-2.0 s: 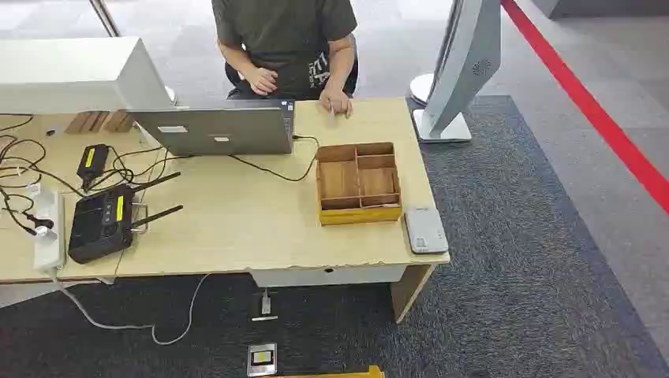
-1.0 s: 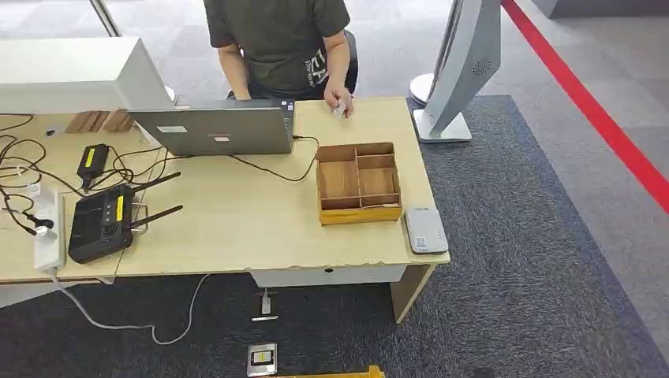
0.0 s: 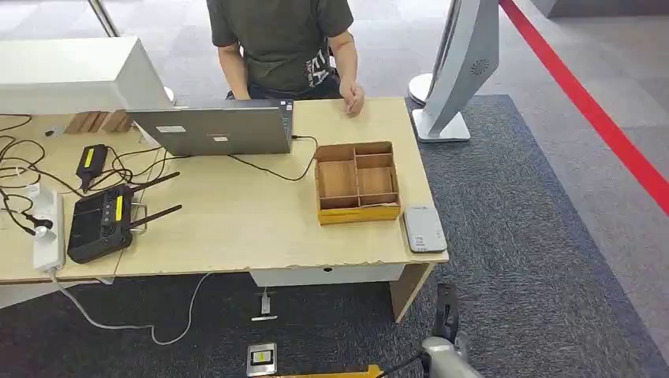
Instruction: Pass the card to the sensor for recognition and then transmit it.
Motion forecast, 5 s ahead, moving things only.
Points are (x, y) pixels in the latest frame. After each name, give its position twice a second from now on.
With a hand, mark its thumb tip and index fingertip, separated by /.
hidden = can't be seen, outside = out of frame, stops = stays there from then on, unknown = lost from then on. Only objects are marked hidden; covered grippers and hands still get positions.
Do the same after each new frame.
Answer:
white card: (352, 103) (375, 97) (391, 93) (384, 98) (382, 99) (381, 101) (380, 101) (381, 101) (382, 98) (382, 93) (382, 92)
robot hand: (452, 334)/(462, 332) (460, 322)/(472, 318) (467, 311)/(482, 305) (473, 306)/(488, 297) outside outside outside outside (606, 297)/(628, 287) outside (483, 136)/(506, 67)
human hand on the right: (350, 103)/(349, 113) (373, 95)/(373, 106) (390, 90)/(390, 101) (383, 93)/(382, 105) (381, 95)/(379, 107) (380, 96)/(379, 107) (379, 97)/(378, 108) (380, 97)/(379, 108) (381, 94)/(380, 106) (379, 90)/(378, 101) (379, 89)/(378, 100)

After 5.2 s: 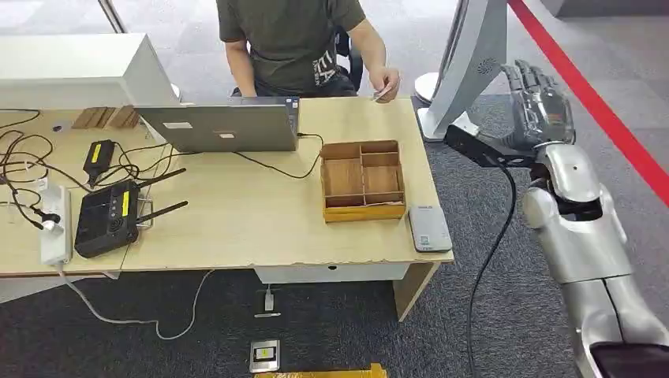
white card: (382, 93) (395, 96) (428, 125) (444, 137) (453, 135) (458, 134) hidden hidden (432, 210) (428, 211) (420, 213)
robot hand: (483, 136)/(506, 67) (424, 138)/(427, 70) (426, 142)/(428, 80) (447, 150)/(452, 91) (454, 146)/(459, 111) (456, 147)/(463, 129) (453, 166)/(460, 147) (444, 190)/(451, 172) (435, 207)/(440, 192) (430, 215)/(435, 200) (424, 219)/(430, 204)
human hand on the right: (379, 90)/(378, 100) (391, 92)/(392, 102) (419, 117)/(431, 120) (436, 128)/(446, 132) (446, 132)/(454, 131) (435, 131)/(438, 132) (397, 123)/(395, 132) (376, 117)/(376, 128) stops

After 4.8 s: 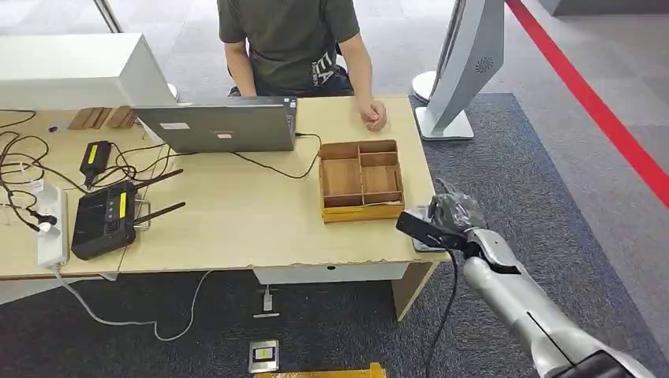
white card: (423, 213) (417, 214) hidden hidden hidden hidden (389, 115) (370, 85) (342, 105) (333, 109) (332, 108)
robot hand: (428, 217)/(434, 203) (419, 216)/(425, 202) (424, 195)/(429, 179) (437, 158)/(444, 142) (407, 140)/(410, 122) (391, 139)/(394, 121) (384, 138)/(390, 115) (406, 146)/(411, 99) (434, 182)/(439, 126) (435, 202)/(460, 140) (420, 234)/(452, 173)
human hand on the right: (373, 118)/(374, 128) (373, 118)/(374, 128) (377, 115)/(381, 128) (393, 105)/(405, 125) (388, 121)/(402, 129) (380, 127)/(395, 125) (377, 112)/(390, 114) (365, 87)/(370, 96) (341, 108)/(346, 118) (328, 102)/(337, 119) (326, 98)/(336, 118)

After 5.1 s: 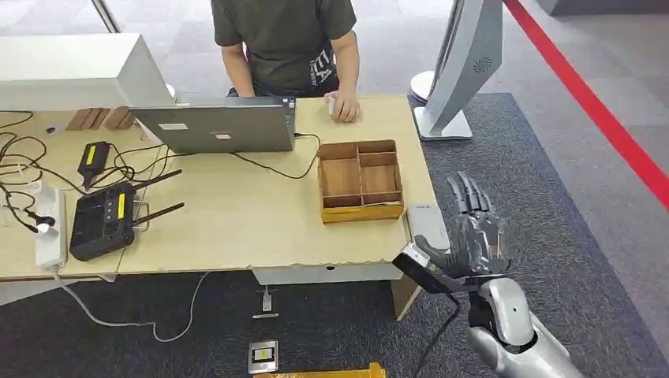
robot hand: (418, 239)/(451, 178) (407, 237)/(424, 178) (395, 235)/(397, 178) (386, 232)/(381, 177) (381, 230)/(375, 176) (382, 232)/(377, 179) (385, 235)/(379, 185) stops

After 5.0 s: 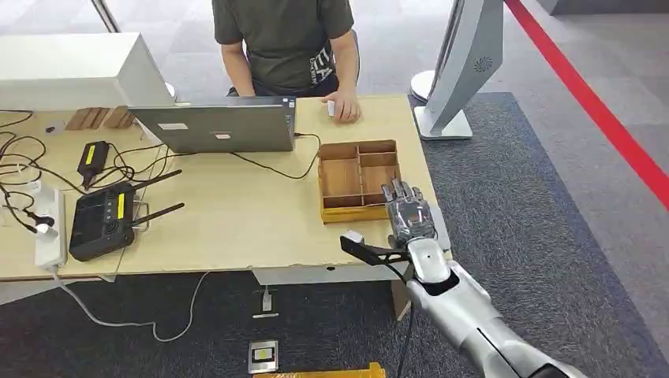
thin pale card: (384, 204) (382, 206) (371, 213) (368, 215) (366, 218) (369, 218) (386, 187) (394, 170) (390, 147) (380, 113) (377, 112)
wooden organizer box: (362, 181) (361, 182) (356, 193) (355, 195) (353, 198) (355, 200) (359, 195) stops
robot hand: (390, 236)/(384, 186) (387, 215)/(384, 199) (372, 220)/(369, 205) (369, 222)/(366, 207) (366, 226)/(363, 210) (368, 226)/(364, 211) (387, 190)/(385, 173) (395, 171)/(394, 152) (393, 147)/(392, 126) (383, 116)/(381, 95) (378, 125)/(376, 104)
human hand on the right: (323, 100)/(337, 119) (323, 100)/(337, 119) (322, 101)/(336, 119) (322, 101)/(336, 119) (322, 101)/(336, 119) (322, 101)/(336, 120) (322, 101)/(336, 119) (322, 110)/(333, 124) (321, 112)/(333, 126) (328, 106)/(338, 118) (345, 111)/(356, 115)

